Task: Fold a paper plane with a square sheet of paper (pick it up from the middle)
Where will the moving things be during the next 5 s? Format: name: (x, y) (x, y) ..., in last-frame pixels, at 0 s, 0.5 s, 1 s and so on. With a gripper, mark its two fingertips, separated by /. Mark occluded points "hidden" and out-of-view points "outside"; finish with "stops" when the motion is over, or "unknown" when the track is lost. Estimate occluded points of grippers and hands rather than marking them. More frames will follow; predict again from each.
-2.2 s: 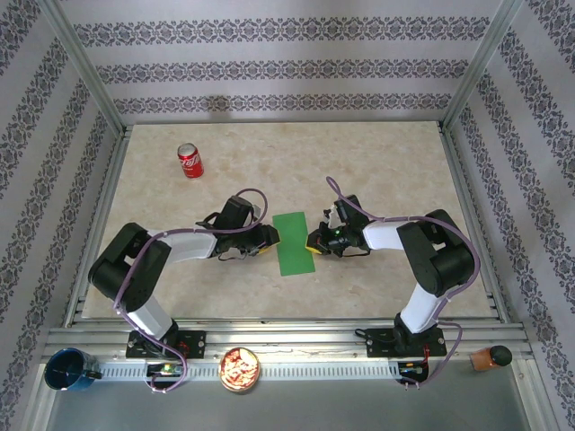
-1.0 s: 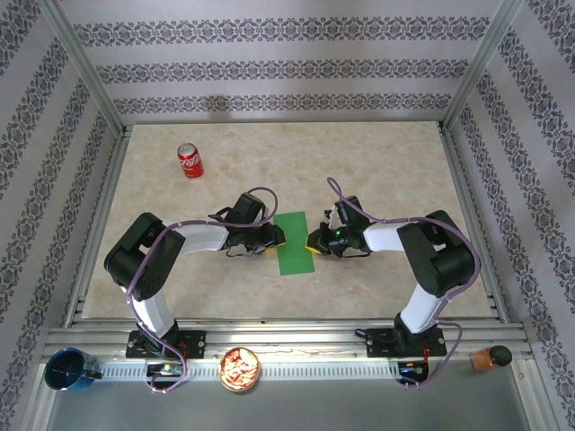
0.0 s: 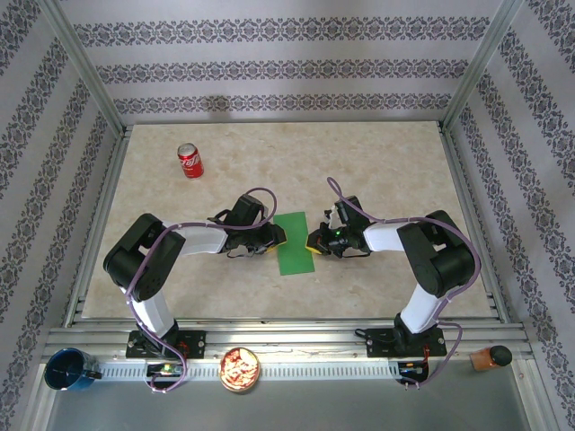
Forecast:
robot's left gripper: (278, 244)/(285, 240) (279, 243)/(284, 241) (280, 241)/(285, 238) (282, 238)/(288, 234) (283, 235)/(290, 230) (284, 234)/(290, 230) (281, 243)/(286, 239) (283, 241)/(284, 241) (279, 241)/(279, 240) (275, 239)/(275, 239) (274, 238)/(274, 238)
robot's right gripper: (306, 246)/(307, 247) (306, 246)/(307, 247) (306, 246)/(307, 247) (306, 246)/(307, 247) (306, 246)/(307, 247) (307, 246)/(308, 247) (307, 246)/(308, 247) (307, 246)/(309, 247) (305, 233)/(312, 235) (281, 274)/(289, 261) (278, 267)/(287, 254)

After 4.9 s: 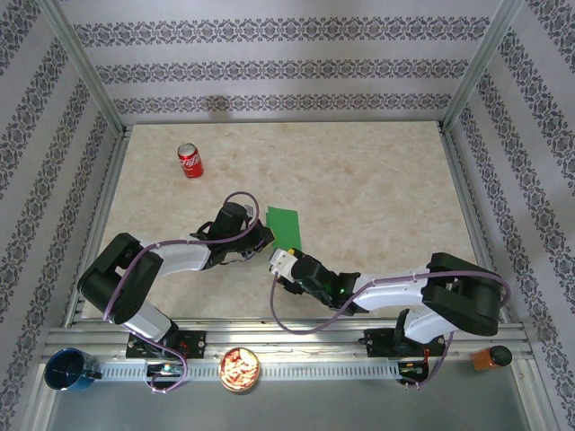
green sheet of paper: (285, 238) (285, 238) (285, 238) (284, 237) (283, 236) (278, 242) (276, 246) stops
robot's left gripper: (274, 238)/(274, 238) (273, 239)/(274, 239) (273, 239)/(274, 239) (273, 239)/(273, 239) (260, 237)/(266, 232) (267, 207)/(272, 204) (278, 224)/(280, 223) (275, 233)/(277, 233) stops
robot's right gripper: (279, 269)/(287, 255) (275, 268)/(283, 256) (278, 261)/(282, 255) (279, 258)/(279, 257) (280, 254)/(280, 254) (270, 260)/(271, 260) (272, 261)/(272, 261) (275, 259)/(275, 259) (280, 256)/(281, 256) stops

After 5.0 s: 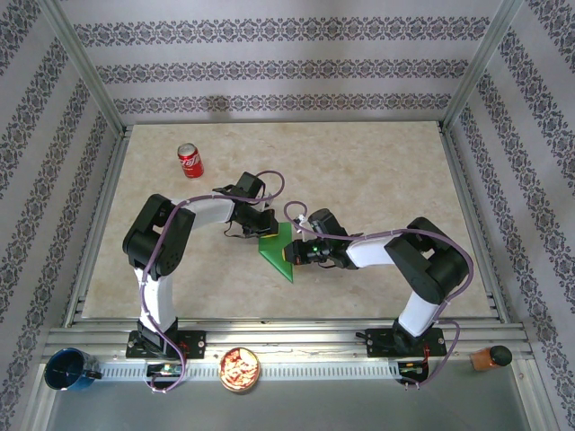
robot's left gripper: (275, 234)/(276, 234) (275, 235)/(276, 234) (273, 235)/(275, 235) (273, 235)/(275, 235) (273, 235)/(275, 235) (273, 235)/(275, 235) (273, 235)/(275, 235) (271, 229)/(275, 228) (261, 240)/(264, 239) (269, 227)/(272, 226) (270, 233)/(272, 232)

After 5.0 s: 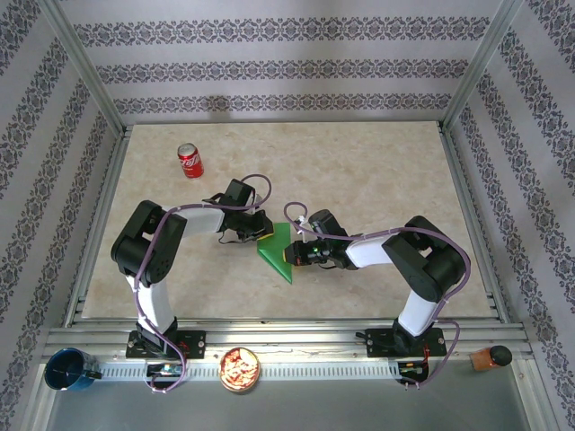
robot's left gripper: (270, 233)/(272, 232) (270, 233)/(272, 232) (269, 230)/(273, 229) (268, 241)/(268, 241) (276, 249)/(276, 249) (276, 249)/(276, 249) (275, 253)/(275, 253) (274, 255)/(274, 255) (272, 258)/(273, 258) stops

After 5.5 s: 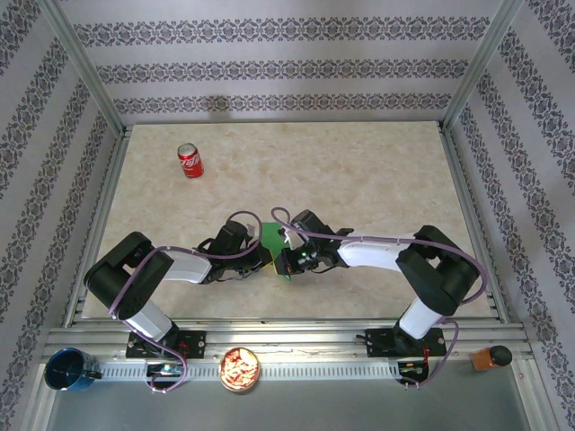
robot's left gripper: (272, 259)/(273, 259) (273, 259)/(273, 259) (273, 259)/(273, 259) (273, 259)/(273, 259) (273, 259)/(273, 259) (273, 259)/(273, 259) (273, 259)/(273, 259) (273, 259)/(274, 259) (280, 254)/(280, 254) (273, 258)/(273, 258) (261, 248)/(261, 248)
robot's right gripper: (275, 270)/(276, 270) (279, 273)/(280, 273) (283, 278)/(284, 278) (277, 267)/(278, 267) (279, 278)/(280, 278) (289, 287)/(291, 287) (275, 267)/(276, 268) (282, 275)/(283, 276) stops

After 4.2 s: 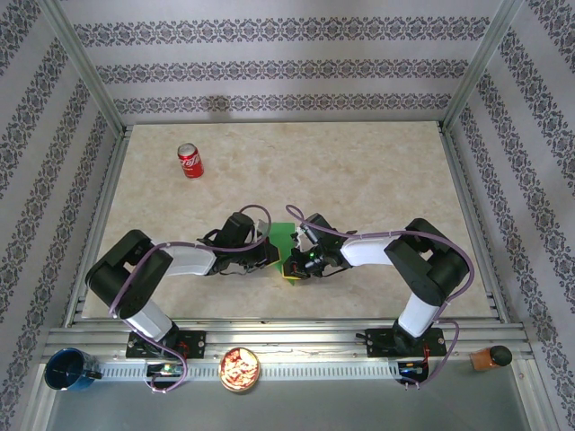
green sheet of paper: (279, 248) (279, 248) (280, 247) (284, 246) (284, 246) (284, 247) (285, 248) (291, 252) stops
robot's left gripper: (280, 258)/(280, 258) (269, 253)/(269, 253) (259, 242)/(259, 242) (277, 250)/(277, 250) (276, 253)/(276, 253) (275, 253)/(276, 253) (275, 253)/(276, 252) (275, 253)/(275, 253) (273, 252)/(273, 252) (283, 260)/(283, 260) (282, 263)/(282, 263)

